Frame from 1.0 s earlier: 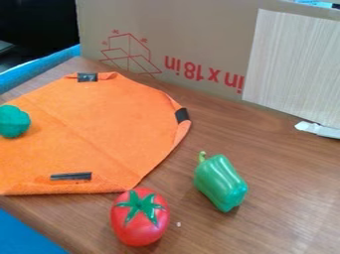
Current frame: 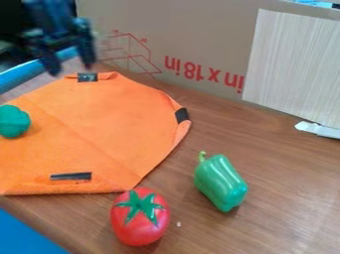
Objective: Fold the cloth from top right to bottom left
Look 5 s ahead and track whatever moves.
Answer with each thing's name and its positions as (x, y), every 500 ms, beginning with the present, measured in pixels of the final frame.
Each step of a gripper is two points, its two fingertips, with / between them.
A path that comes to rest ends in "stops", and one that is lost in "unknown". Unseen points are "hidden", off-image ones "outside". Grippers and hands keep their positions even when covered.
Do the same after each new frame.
orange cloth: (85, 135) (85, 135) (85, 135) (85, 135) (85, 135) (85, 135) (75, 135) (63, 128) (52, 121) (43, 122) (36, 128)
black robot gripper: (56, 75)/(89, 69) (120, 90)/(156, 80) (157, 100)/(193, 90) (165, 116)/(198, 108) (172, 119)/(188, 117) (175, 112)/(183, 110) (144, 81)/(150, 78) (91, 73)/(97, 71) (38, 66)/(44, 63) outside outside

